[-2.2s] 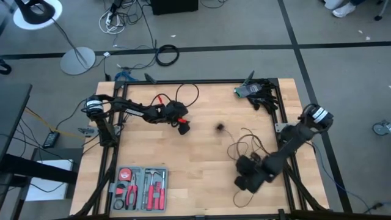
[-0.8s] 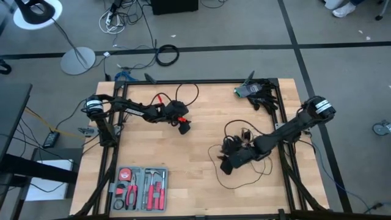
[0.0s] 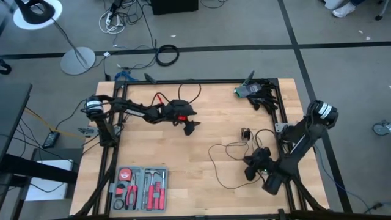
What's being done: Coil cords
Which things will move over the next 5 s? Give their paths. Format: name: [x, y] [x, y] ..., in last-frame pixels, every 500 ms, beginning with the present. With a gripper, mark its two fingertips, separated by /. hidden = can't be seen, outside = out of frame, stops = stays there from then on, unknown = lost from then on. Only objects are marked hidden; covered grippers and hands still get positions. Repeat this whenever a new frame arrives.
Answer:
black wire spool: [246, 134] [241, 135] [236, 136] [230, 135] [223, 135] [223, 135] [222, 134] [219, 129] [204, 126] [200, 126] [200, 126]
robot's left gripper: [197, 114]/[200, 123] [202, 114]/[205, 124] [200, 115]/[204, 125] [200, 115]/[203, 125] [207, 115]/[210, 126] [220, 123]/[221, 134] [222, 124]/[223, 135] [216, 121]/[218, 129] [201, 117]/[204, 125] [192, 115]/[196, 122] [194, 113]/[198, 121]
robot's right gripper: [243, 159]/[244, 157] [255, 141]/[256, 141] [250, 132]/[250, 132] [244, 130]/[244, 130] [234, 138]/[234, 138] [235, 148]/[235, 148] [236, 149]/[236, 149] [235, 150]/[235, 150] [235, 150]/[235, 149] [220, 143]/[220, 142] [215, 135]/[215, 135]

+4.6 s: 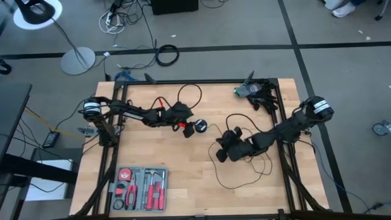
black wire spool: [200, 126] [200, 126] [200, 126] [200, 126] [200, 126] [200, 126] [200, 126] [200, 125] [203, 125] [218, 131] [227, 138]
robot's left gripper: [194, 115]/[197, 122] [195, 113]/[199, 121] [196, 114]/[200, 122] [196, 113]/[201, 124] [197, 114]/[202, 125] [197, 115]/[201, 126] [196, 115]/[201, 126] [196, 115]/[201, 126] [192, 111]/[198, 121] [186, 108]/[192, 118] [193, 111]/[199, 121]
robot's right gripper: [217, 141]/[217, 140] [214, 135]/[215, 135] [214, 135]/[214, 134] [214, 135]/[214, 134] [213, 133]/[214, 133] [208, 132]/[209, 131] [208, 127]/[209, 122] [209, 129]/[210, 127] [216, 152]/[216, 152] [248, 180]/[248, 180] [235, 165]/[236, 163]

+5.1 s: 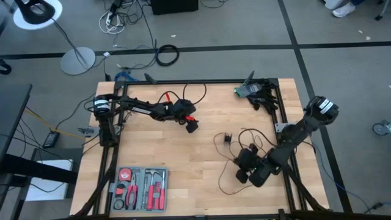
black wire spool: [227, 139] [229, 135] [229, 135] [219, 132] [202, 130] [199, 132] [199, 132] [199, 133] [199, 132] [198, 130] [196, 128]
robot's left gripper: [193, 111]/[199, 121] [192, 111]/[198, 122] [192, 111]/[198, 122] [192, 112]/[198, 122] [190, 109]/[196, 119] [193, 114]/[198, 125] [193, 116]/[198, 128] [196, 118]/[200, 130] [195, 119]/[199, 131] [195, 118]/[200, 129] [192, 114]/[197, 125]
robot's right gripper: [233, 162]/[234, 160] [231, 153]/[234, 148] [229, 138]/[233, 136] [222, 129]/[223, 129] [205, 127]/[205, 127] [206, 127]/[207, 126] [211, 132]/[213, 129] [206, 140]/[207, 138] [198, 143]/[199, 141] [198, 147]/[199, 143] [214, 153]/[214, 153]

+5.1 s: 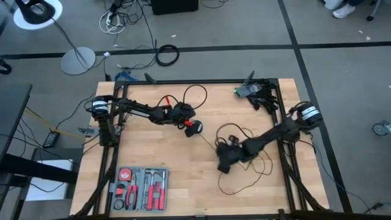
black wire spool: [196, 127] [223, 127] [251, 126] [261, 126] [261, 126] hidden hidden hidden hidden [208, 126] [203, 126]
thin black cord: [242, 162] [244, 162] [247, 162] [249, 162] [250, 162] [250, 162] [250, 162] [250, 162] [249, 163] [244, 162] [243, 162]
robot's right gripper: [221, 156]/[221, 156] [248, 173]/[248, 173] [233, 162]/[234, 160] [212, 143]/[213, 140] [203, 133]/[204, 130] [230, 132]/[233, 128] [256, 126]/[262, 125] [258, 124]/[262, 124] [241, 125]/[241, 125] [210, 126]/[210, 126] [195, 127]/[195, 126]

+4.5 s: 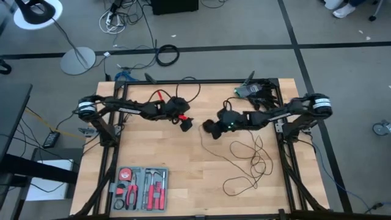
black wire spool: [208, 126] [203, 126] [198, 127] [193, 128] [194, 128] [193, 128] [193, 127] [192, 125] [193, 126] [203, 134] [229, 159]
robot's right gripper: [210, 126]/[210, 126] [195, 127]/[195, 126] [197, 118]/[198, 116] [215, 120]/[218, 117] [213, 141]/[216, 137] [201, 141]/[202, 137] [190, 140]/[191, 136] [211, 144]/[211, 144] [235, 157]/[235, 157] [252, 163]/[252, 163] [244, 157]/[245, 156]

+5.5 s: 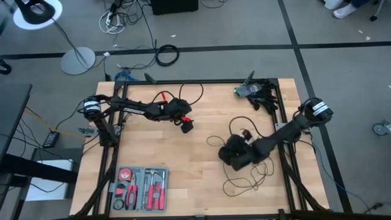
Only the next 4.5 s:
black wire spool: [225, 153] [215, 149] [215, 149] [205, 143] [203, 142] [203, 142] [203, 142] [204, 142] [201, 137] [197, 132]
robot's left gripper: [187, 110]/[193, 120] [186, 111]/[192, 121] [188, 111]/[194, 122] [191, 115]/[196, 126] [192, 123]/[196, 134] [192, 128]/[198, 139] [198, 129]/[205, 140] [200, 128]/[206, 140] [199, 127]/[205, 139] [194, 121]/[201, 132]
robot's right gripper: [225, 145]/[229, 140] [212, 143]/[215, 138] [215, 151]/[217, 146] [201, 138]/[203, 133] [210, 137]/[213, 132] [216, 141]/[219, 137] [215, 144]/[218, 139] [213, 144]/[215, 139] [210, 138]/[212, 135] [223, 149]/[223, 149]

